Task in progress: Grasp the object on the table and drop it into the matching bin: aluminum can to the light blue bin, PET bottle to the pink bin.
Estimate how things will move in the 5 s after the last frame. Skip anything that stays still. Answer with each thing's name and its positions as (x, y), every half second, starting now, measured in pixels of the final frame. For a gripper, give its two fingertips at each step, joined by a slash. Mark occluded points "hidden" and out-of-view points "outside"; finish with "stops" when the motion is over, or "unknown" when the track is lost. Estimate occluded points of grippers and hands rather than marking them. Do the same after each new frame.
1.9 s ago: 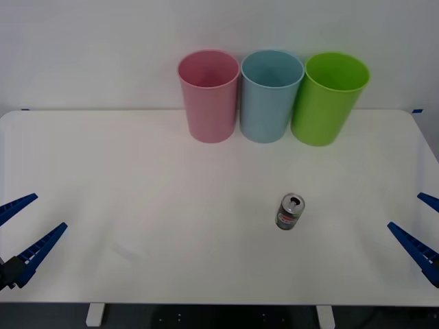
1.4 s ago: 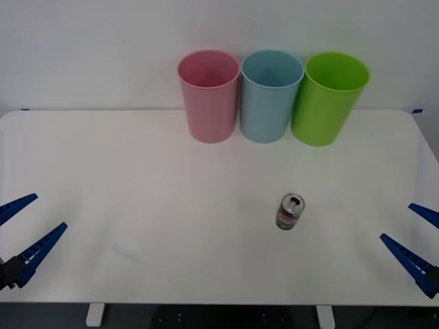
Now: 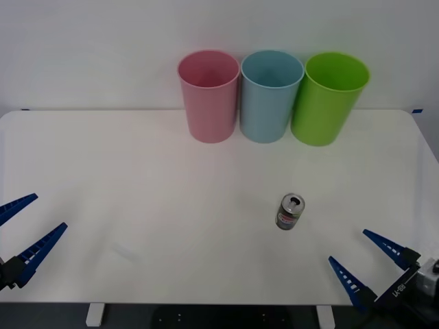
black aluminum can: (290, 211) (290, 211) (290, 211) (290, 211) (290, 211) (290, 211) (289, 212) (294, 201) (302, 183) (310, 164) (316, 127)
robot's right gripper: (334, 258)/(365, 234) (316, 245)/(348, 223) (300, 237)/(331, 216) (286, 230)/(317, 210) (274, 221)/(305, 203) (264, 216)/(296, 198) (267, 214)/(292, 200) (280, 205)/(282, 204) (288, 185)/(290, 184) (296, 157)/(298, 156) (301, 123)/(303, 122)

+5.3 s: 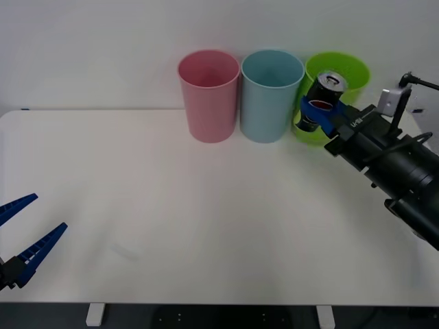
black aluminum can: (320, 101) (312, 75) (304, 48) (290, 37) (282, 34) (277, 43) hidden hidden hidden hidden hidden
robot's right gripper: (304, 94)/(307, 93) (305, 58)/(307, 57) (295, 35)/(297, 35) (279, 30)/(281, 30) (271, 26)/(273, 26) (266, 27)/(277, 25) (253, 31)/(289, 22) (259, 38)/(296, 27) (273, 66)/(310, 48) (289, 105)/(323, 79) (309, 157)/(338, 122)

